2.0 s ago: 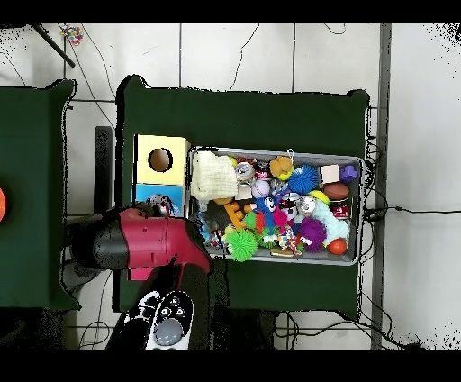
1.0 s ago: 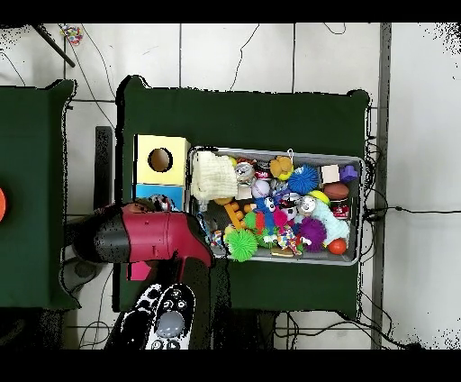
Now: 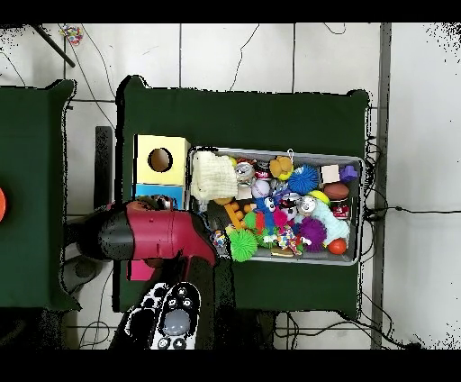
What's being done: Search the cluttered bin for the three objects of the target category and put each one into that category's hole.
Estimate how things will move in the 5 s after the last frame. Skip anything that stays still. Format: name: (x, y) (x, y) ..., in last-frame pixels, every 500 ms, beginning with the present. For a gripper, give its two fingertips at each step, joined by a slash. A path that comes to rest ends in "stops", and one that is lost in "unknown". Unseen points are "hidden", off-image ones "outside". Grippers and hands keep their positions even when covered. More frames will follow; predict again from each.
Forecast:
gripper: (158, 200)/(173, 198) (164, 192)/(180, 191) (172, 176)/(189, 176) (196, 165)/(212, 167) (204, 163)/(220, 165) (210, 169)/(226, 170) (209, 174)/(225, 175) (207, 176)/(223, 175) (202, 174)/(218, 173) (198, 173)/(214, 173) (188, 172)/(204, 171)

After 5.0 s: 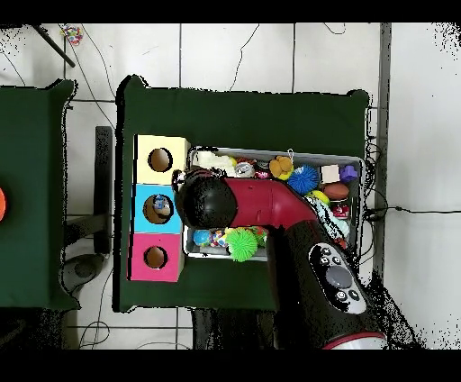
gripper: (188, 172)/(204, 171) (187, 174)/(203, 173) (194, 174)/(210, 174) (199, 175)/(214, 175) (201, 179)/(216, 178) (201, 179)/(216, 178) (212, 176)/(227, 175) (234, 145)/(250, 145) (240, 110)/(256, 110) (249, 110)/(266, 111) (276, 110)/(291, 111)

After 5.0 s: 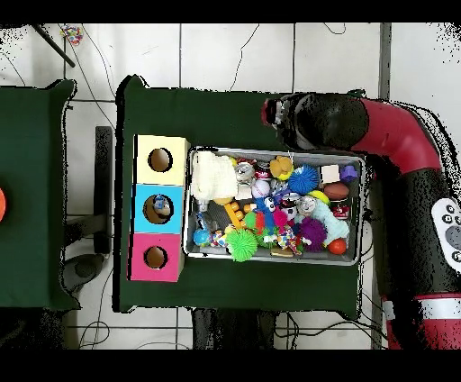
gripper: (276, 110)/(291, 111) (293, 131)/(308, 132) (292, 148)/(307, 148) (285, 158)/(300, 157) (285, 155)/(300, 155) (273, 152)/(288, 151) (254, 159)/(269, 158) (261, 162)/(275, 162) (282, 166)/(296, 166) (279, 166)/(293, 165) (270, 166)/(284, 164)

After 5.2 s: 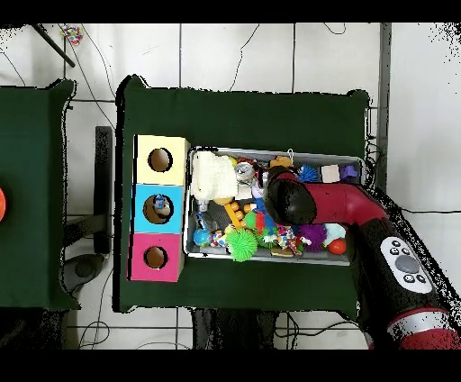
gripper: (268, 167)/(282, 166) (265, 179)/(278, 178) (265, 178)/(279, 177) (270, 181)/(283, 180) (264, 189)/(277, 188) (263, 200)/(276, 198) (269, 209)/(282, 208) (271, 213)/(284, 212) (271, 213)/(284, 212) (267, 213)/(280, 212) (257, 196)/(270, 194)

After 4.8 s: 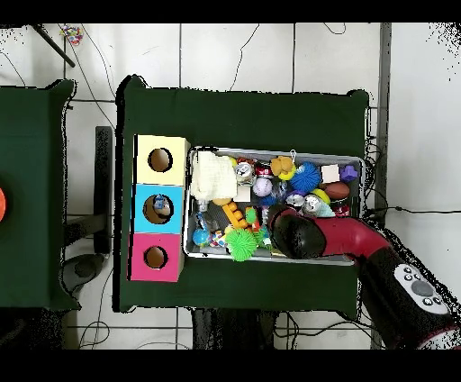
silver soda can: (312, 204) (311, 203) (316, 203) (317, 205) hidden hidden hidden hidden (302, 209) stops
gripper: (260, 203)/(273, 201) (259, 191)/(272, 189) (264, 195)/(276, 193) (271, 195)/(283, 194) (277, 192)/(289, 192) (279, 193)/(292, 193) (280, 192)/(293, 192) (287, 186)/(300, 186) (297, 175)/(310, 176) (310, 170)/(310, 170) (311, 170)/(311, 170)

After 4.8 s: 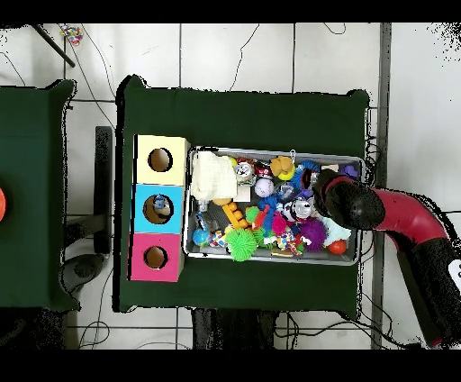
silver soda can: (302, 208) (302, 208) (302, 208) (302, 208) hidden (313, 206) (313, 207) (314, 207) (314, 206) (314, 206) hidden
gripper: (312, 169)/(312, 169) (303, 173)/(314, 173) (299, 177)/(313, 177) (292, 179)/(306, 178) (278, 180)/(292, 178) (271, 191)/(284, 189) (277, 200)/(290, 198) (286, 200)/(298, 200) (282, 197)/(295, 197) (267, 189)/(280, 189) (265, 176)/(279, 175)

